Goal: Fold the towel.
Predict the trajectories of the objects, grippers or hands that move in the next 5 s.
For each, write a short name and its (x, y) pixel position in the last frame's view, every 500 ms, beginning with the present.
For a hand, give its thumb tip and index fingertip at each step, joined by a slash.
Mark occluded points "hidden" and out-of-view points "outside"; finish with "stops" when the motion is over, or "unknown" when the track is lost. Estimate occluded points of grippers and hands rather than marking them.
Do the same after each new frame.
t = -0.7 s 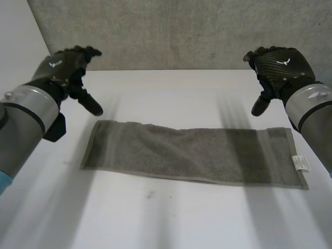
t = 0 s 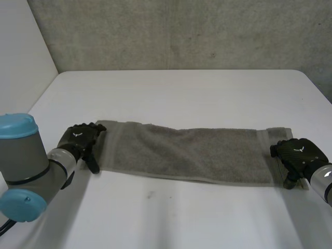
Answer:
left hand: (96, 171)/(105, 129) (96, 175)/(105, 133) (95, 177)/(106, 134) (95, 176)/(106, 133) (95, 176)/(106, 133) (95, 176)/(106, 133) (99, 177)/(111, 135) (105, 172)/(117, 137) (101, 165)/(111, 140) (93, 169)/(104, 146) (90, 167)/(100, 149)
right hand: (287, 187)/(273, 155) (290, 176)/(280, 151) (292, 174)/(282, 155) (285, 180)/(275, 159) (281, 174)/(274, 156) (284, 164)/(279, 152) (288, 153)/(283, 141) (287, 150)/(282, 138) (285, 153)/(279, 141) (284, 154)/(279, 143) (284, 156)/(279, 145)

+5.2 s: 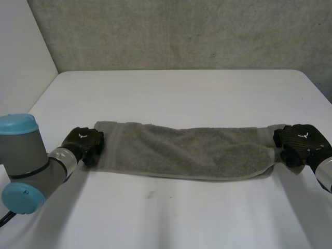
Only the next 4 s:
gray towel: (192, 151) (192, 151) (192, 151) (193, 151) (194, 151) (200, 149) (190, 164) (189, 165) (187, 167)
left hand: (90, 164)/(100, 150) (90, 166)/(102, 149) (91, 168)/(103, 146) (92, 162)/(102, 144) (91, 153)/(100, 143) (54, 110)/(61, 102) (80, 154)/(90, 135) (92, 183)/(106, 157) (103, 213)/(122, 178)
right hand: (284, 157)/(279, 146) (284, 157)/(278, 147) (284, 158)/(277, 148) (284, 159)/(277, 149) (284, 159)/(277, 149) (315, 114)/(310, 102) (306, 143)/(293, 133) (297, 150)/(286, 139) (288, 157)/(279, 145)

